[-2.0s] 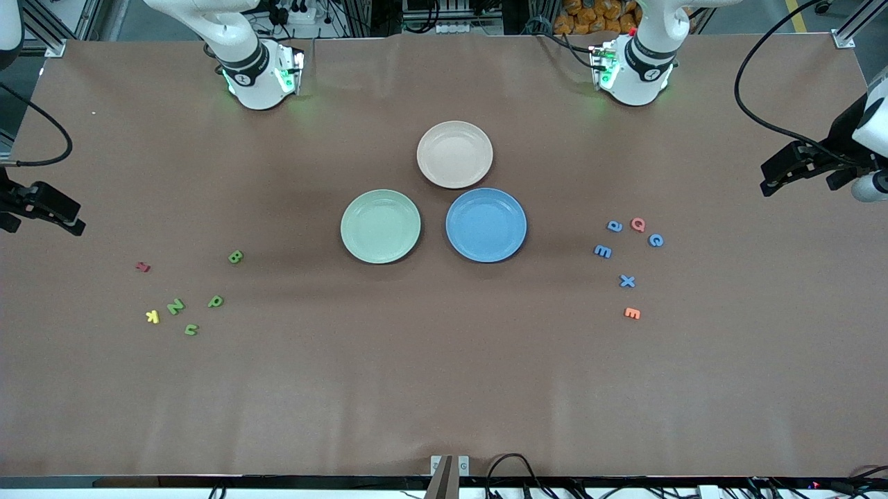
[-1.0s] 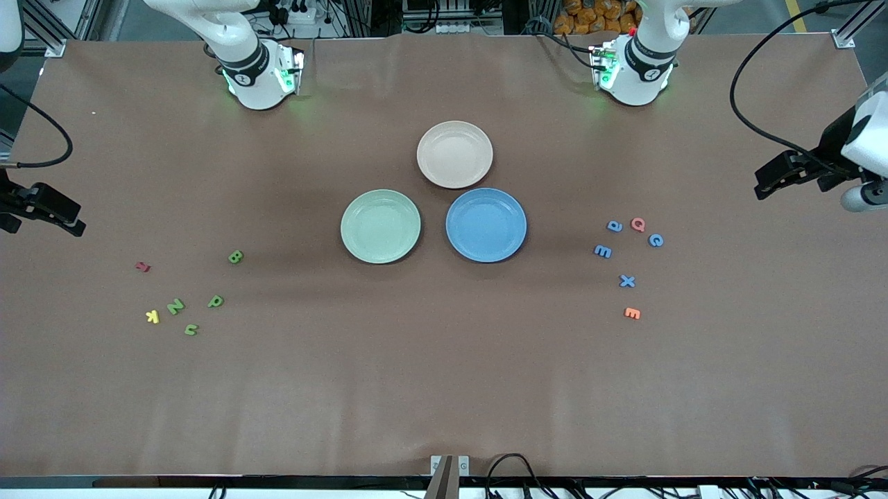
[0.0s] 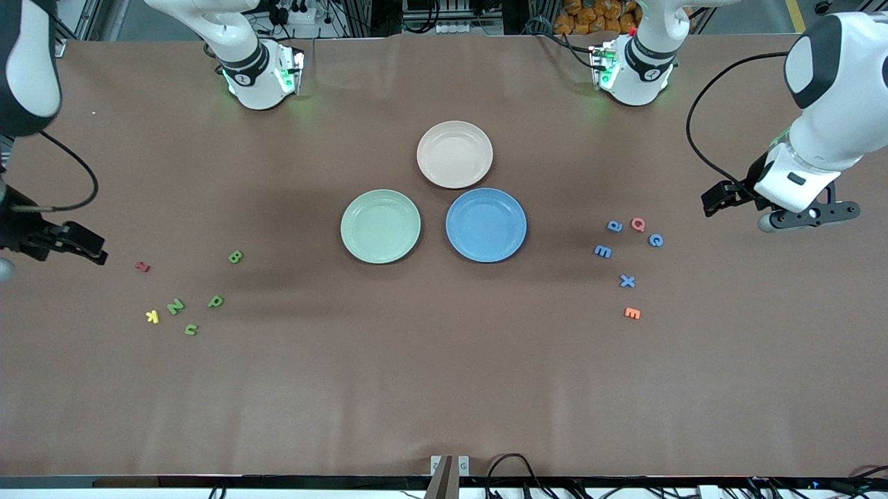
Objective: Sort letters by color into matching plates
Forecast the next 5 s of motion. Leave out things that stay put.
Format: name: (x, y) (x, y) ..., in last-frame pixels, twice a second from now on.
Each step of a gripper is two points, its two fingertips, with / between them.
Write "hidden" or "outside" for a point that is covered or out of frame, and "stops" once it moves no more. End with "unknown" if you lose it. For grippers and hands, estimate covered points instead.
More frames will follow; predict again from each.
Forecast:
robot's left gripper: (708, 214)/(754, 207) (695, 215)/(739, 208) (677, 218)/(717, 212) (664, 226)/(702, 219) (652, 238)/(687, 232) (644, 240)/(678, 234) (644, 244)/(676, 237) (645, 246)/(673, 240) (651, 247)/(666, 244) stops
robot's right gripper: (50, 257)/(104, 260) (113, 282)/(154, 287) (153, 277)/(182, 295) (187, 275)/(205, 300) (210, 263)/(227, 288) (220, 255)/(238, 280) (224, 251)/(242, 275) (229, 245)/(248, 269) (229, 244)/(248, 268) (232, 246)/(247, 266) (235, 252)/(245, 265)

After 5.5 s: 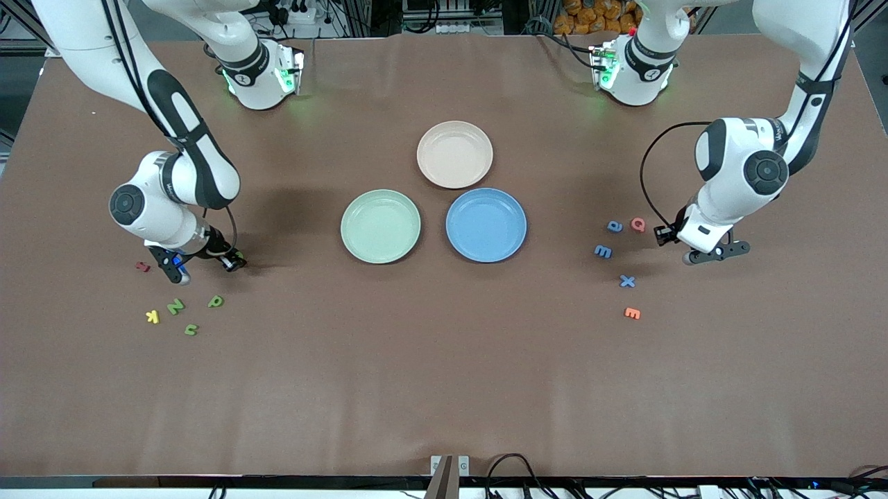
green letter B: (237, 258) hidden hidden hidden hidden hidden hidden (368, 220) stops
robot's left gripper: (661, 243)/(674, 241) (636, 239)/(649, 235) (585, 233)/(597, 228) (542, 231)/(554, 226) (515, 232)/(527, 226) (498, 235)/(509, 228) (493, 243)/(517, 229) (517, 245)/(549, 225) (561, 247)/(598, 229) (605, 247)/(642, 230) (619, 253)/(654, 238)
robot's right gripper: (236, 253)/(243, 263) (236, 254)/(242, 261) (240, 256)/(246, 263) (253, 253)/(263, 257) (307, 239)/(318, 239) (355, 214)/(366, 213) (348, 215)/(369, 213) (320, 229)/(358, 227) (253, 258)/(291, 262) (195, 272)/(230, 285) (192, 283)/(218, 302)

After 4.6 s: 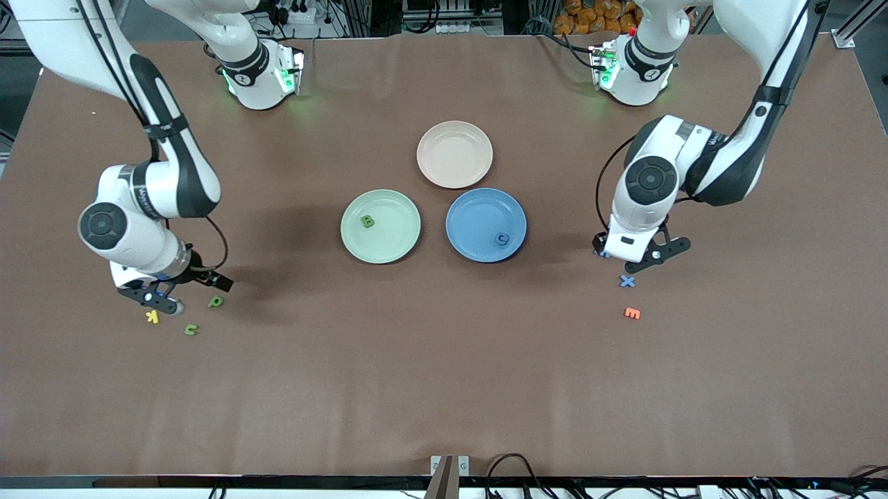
robot's left gripper: (608, 247)/(645, 230) (619, 253)/(654, 239) (605, 246)/(638, 235) (593, 233)/(626, 226) (598, 228)/(634, 229) (600, 227)/(635, 231) (594, 225)/(629, 233) (592, 225)/(626, 233) (590, 226)/(624, 235) stops
robot's right gripper: (193, 273)/(226, 287) (193, 284)/(219, 303) (193, 290)/(218, 309) (202, 296)/(226, 316) (206, 298)/(230, 317) (210, 302)/(227, 316) (212, 304)/(226, 316) (213, 303)/(226, 313) stops

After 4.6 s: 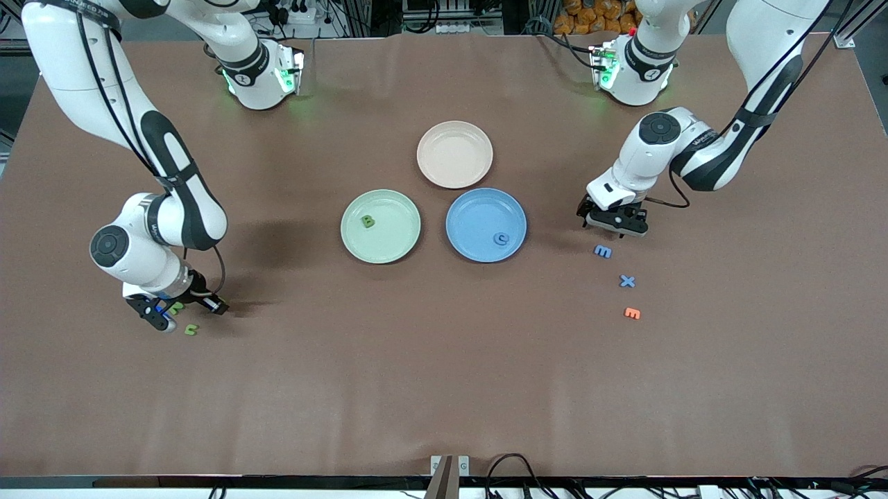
robot's right gripper: (216, 301)/(224, 308) (215, 300)/(223, 307) (215, 300)/(223, 307) (216, 300)/(224, 306) (218, 299)/(226, 306) (228, 296)/(237, 302) (269, 284)/(279, 289) (333, 263)/(344, 267) (378, 232)/(389, 235) (385, 221)/(397, 225) (372, 219)/(403, 228)

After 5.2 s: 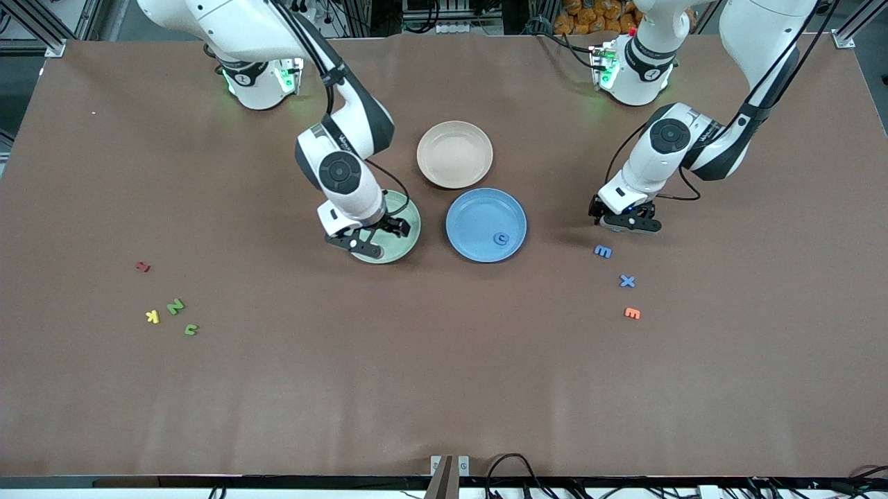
robot's left gripper: (596, 222)/(626, 227) (597, 223)/(623, 227) (603, 226)/(618, 228) (603, 227)/(618, 229) (590, 231)/(604, 233) (544, 231)/(558, 232) (492, 220)/(506, 219) (476, 219)/(500, 216) (487, 231)/(522, 228) (530, 251)/(566, 256) (553, 251)/(588, 261)
robot's right gripper: (364, 223)/(398, 233) (303, 259)/(337, 270) (233, 280)/(266, 293) (196, 297)/(228, 312) (163, 304)/(189, 325) (169, 309)/(183, 339) (172, 312)/(175, 348) (179, 317)/(173, 354) (183, 323)/(176, 360) (187, 326)/(180, 362) (192, 322)/(185, 358)

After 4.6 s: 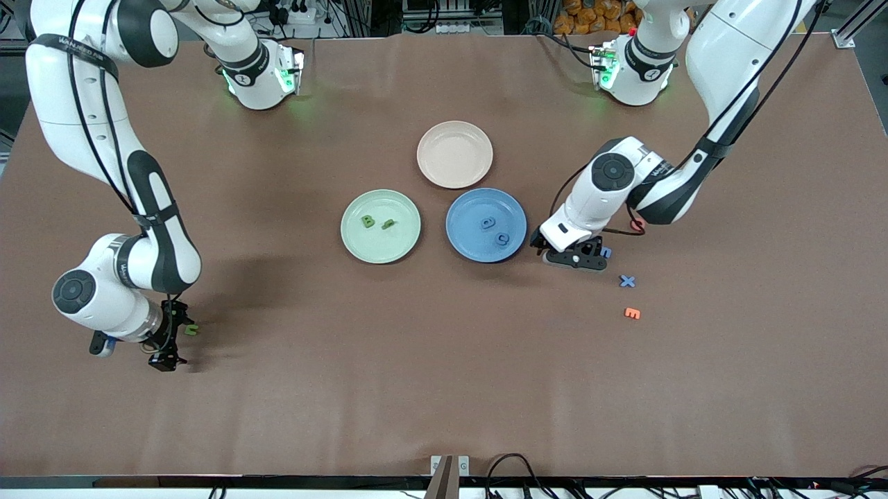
blue letter E: (602, 251) hidden hidden hidden hidden hidden hidden hidden hidden hidden (479, 234)
robot's left gripper: (540, 252)/(575, 258) (558, 249)/(593, 260) (582, 248)/(616, 260) (590, 248)/(624, 261) (589, 247)/(622, 260) (588, 248)/(619, 259) (594, 253)/(608, 258) (586, 251)/(601, 254) (530, 237)/(546, 238) (487, 227)/(502, 225) (473, 231)/(504, 226)
robot's right gripper: (190, 325)/(183, 361) (192, 323)/(185, 358) (194, 321)/(187, 356) (194, 319)/(189, 352) (194, 322)/(190, 349) stops

